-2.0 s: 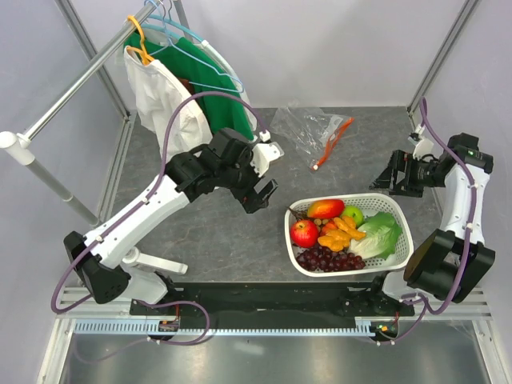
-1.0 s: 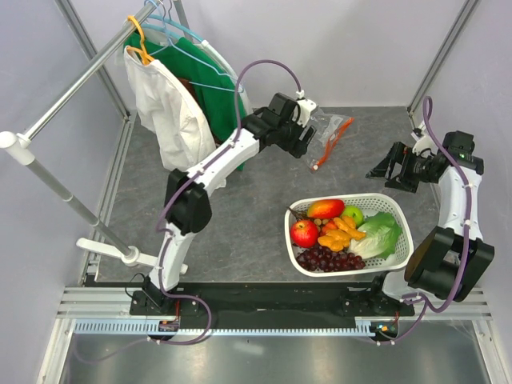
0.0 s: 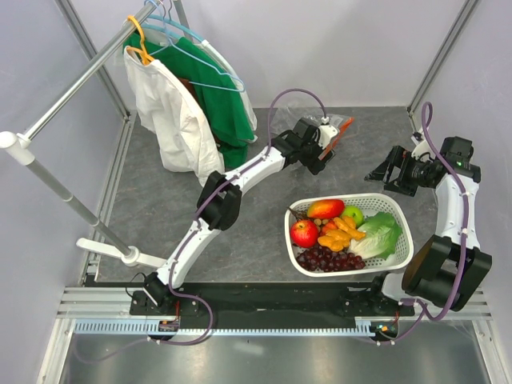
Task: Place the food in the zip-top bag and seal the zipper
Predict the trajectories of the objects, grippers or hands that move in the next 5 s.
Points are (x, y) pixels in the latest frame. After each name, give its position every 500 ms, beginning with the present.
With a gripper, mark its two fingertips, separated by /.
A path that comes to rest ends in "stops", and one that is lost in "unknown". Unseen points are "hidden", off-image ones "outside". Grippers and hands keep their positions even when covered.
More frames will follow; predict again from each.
clear zip-top bag with orange zipper: (313, 134) (313, 134) (313, 133) (316, 134) (324, 146) (326, 154) (320, 161) (315, 169) (308, 175) (304, 175) (303, 181)
robot's left gripper: (310, 153)/(324, 169) (310, 161)/(315, 169) (302, 174)/(302, 174) (313, 154)/(313, 154) (320, 172)/(320, 172) (317, 179)/(317, 179) (309, 176)/(313, 185) (316, 161)/(326, 176) (315, 146)/(328, 158) (308, 146)/(322, 155) (294, 172)/(308, 184)
robot's right gripper: (367, 178)/(384, 186) (367, 178)/(384, 186) (365, 176)/(380, 186) (362, 149)/(369, 157) (356, 148)/(361, 156) (349, 155)/(350, 158) (346, 161)/(346, 161) (336, 167)/(336, 167) (328, 171)/(328, 171) (324, 171)/(324, 171) (327, 169)/(327, 169)

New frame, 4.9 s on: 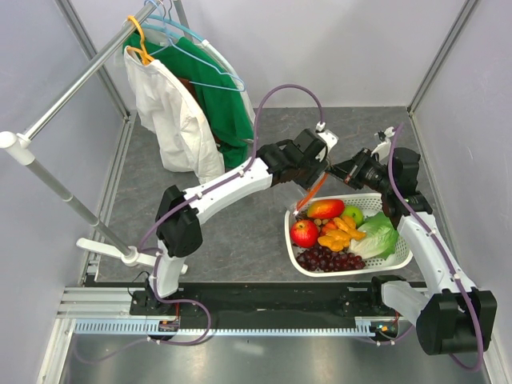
clear zip-top bag with orange zipper: (304, 181) (292, 180) (285, 176) (307, 178) (317, 183) (315, 186) (315, 186) (310, 187) (310, 189) stops
robot's left gripper: (296, 169)/(310, 180) (301, 172)/(301, 172) (305, 167)/(306, 168) (285, 160)/(302, 170) (284, 163)/(300, 175) (299, 168)/(318, 180) (306, 169)/(321, 179) (289, 168)/(307, 178) (300, 180)/(314, 189) (307, 189)/(307, 189) (310, 192)/(310, 192)
robot's right gripper: (327, 169)/(327, 169) (332, 174)/(332, 174) (327, 176)/(327, 176) (329, 171)/(329, 171) (330, 178)/(330, 178) (332, 180)/(332, 180) (333, 182)/(333, 182) (334, 184)/(334, 184) (332, 185)/(332, 185) (327, 185)/(338, 189) (324, 168)/(334, 170)

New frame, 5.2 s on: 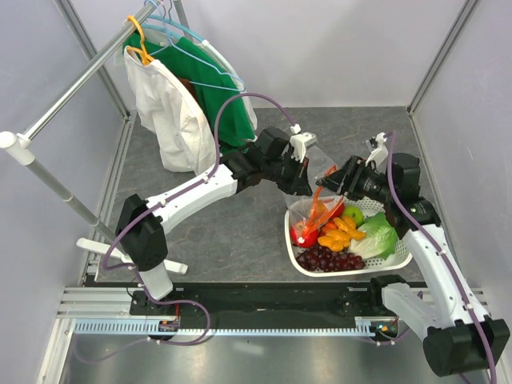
clear zip-top bag with orange zipper: (314, 192) (306, 196) (313, 194) (323, 192) (321, 192) (318, 190) (316, 190) (306, 179) (291, 162) (285, 163) (290, 185)
robot's left gripper: (311, 193)/(311, 193) (315, 194)/(315, 194) (313, 193)/(315, 195) (302, 174)/(320, 187) (311, 185)/(329, 201) (315, 185)/(334, 201) (316, 187)/(319, 189) (297, 177)/(297, 177) (281, 151)/(281, 151) (278, 158)/(278, 158) (283, 179)/(283, 179)
robot's right gripper: (318, 181)/(328, 184) (316, 185)/(323, 187) (319, 185)/(319, 185) (330, 184)/(330, 184) (331, 184)/(331, 184) (330, 182)/(330, 182) (329, 183)/(329, 183) (324, 177)/(330, 184) (325, 158)/(336, 160) (323, 182)/(341, 180) (330, 216)/(345, 198)

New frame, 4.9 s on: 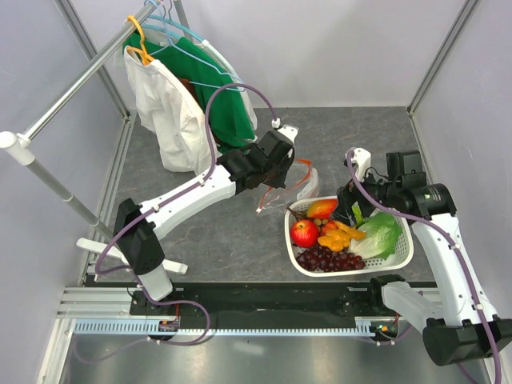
clear zip-top bag with orange zipper: (290, 185) (285, 180) (281, 174) (281, 175) (282, 176) (288, 181) (291, 182) (288, 182) (281, 181) (274, 179) (276, 178)
red-orange mango: (324, 208) (324, 208) (324, 209) (323, 205) (324, 198) (320, 146) (315, 136) (302, 155) (300, 173) (297, 186) (294, 188)
robot's left gripper: (283, 179)/(283, 179) (270, 166)/(270, 166) (274, 169)/(274, 169) (275, 170)/(275, 170) (275, 171)/(275, 171) (280, 176)/(280, 176) (287, 175)/(287, 175) (288, 175)/(288, 175) (287, 171)/(287, 171) (287, 168)/(287, 168) (291, 173)/(291, 173)
robot's right gripper: (330, 215)/(346, 198) (324, 214)/(333, 200) (325, 214)/(331, 193) (324, 219)/(326, 201) (326, 205)/(331, 188) (317, 149)/(331, 140) (314, 132)/(323, 139) (299, 156)/(309, 163) (301, 175)/(316, 174) (295, 191)/(308, 183) (286, 185)/(299, 184)

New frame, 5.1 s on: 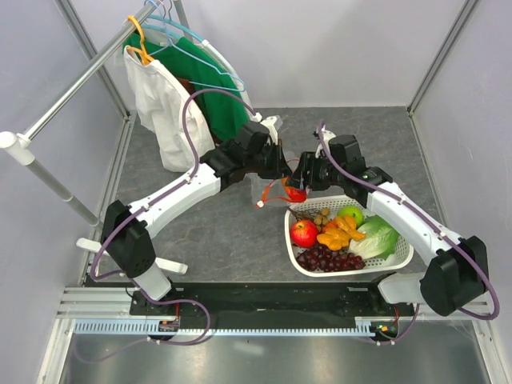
clear zip-top bag with orange zipper: (277, 178) (282, 180) (284, 188) (274, 177) (268, 174) (275, 184) (271, 182) stops
red-orange mango: (294, 189) (295, 186) (292, 189) (283, 178) (273, 172) (280, 180) stops
robot's left gripper: (292, 173)/(292, 173) (290, 172)/(290, 172) (289, 171)/(289, 171) (273, 160)/(273, 160) (278, 165)/(278, 165) (287, 176)/(287, 176) (283, 173)/(283, 173) stops
robot's right gripper: (288, 183)/(301, 182) (292, 173)/(313, 176) (300, 177)/(319, 173) (309, 188)/(328, 178) (317, 201)/(333, 187) (325, 224)/(333, 204) (290, 214)/(299, 202) (290, 212)/(292, 209) (291, 203)/(298, 194) (286, 213)/(291, 205) (295, 200)/(295, 200)

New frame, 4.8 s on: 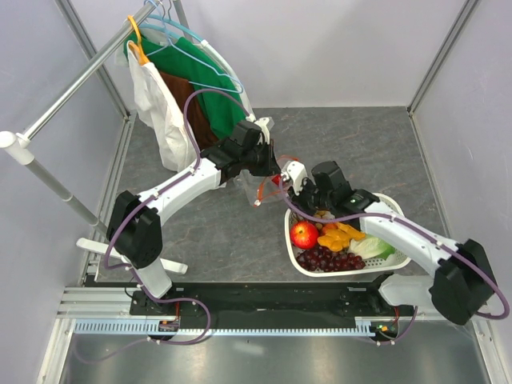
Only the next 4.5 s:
clear zip-top bag with orange zipper: (268, 180) (270, 180) (274, 183) (278, 184) (270, 186) (269, 186) (271, 187) (279, 189) (270, 188) (270, 188)
red-orange mango: (278, 178) (278, 178) (285, 182) (289, 186) (282, 189) (282, 190) (283, 189) (288, 190) (280, 190) (280, 190)
bunch of tan longans: (317, 217) (314, 208) (307, 177) (297, 176) (296, 187) (298, 194) (295, 193) (294, 181) (289, 194) (286, 199)
red apple: (304, 234) (303, 226) (312, 222) stops
robot's left gripper: (280, 172)/(280, 172) (281, 172)/(281, 172) (286, 174)/(286, 174) (289, 174)/(289, 174) (290, 175)/(290, 175) (287, 175)/(287, 175) (289, 176)/(289, 176) (286, 176)/(286, 176) stops
robot's right gripper: (290, 205)/(290, 205) (306, 184)/(306, 184) (310, 148)/(310, 148) (300, 153)/(300, 153) (295, 170)/(295, 170) (312, 172)/(312, 172) (295, 172)/(295, 172) (300, 151)/(300, 151) (294, 169)/(294, 169) (284, 180)/(284, 180)

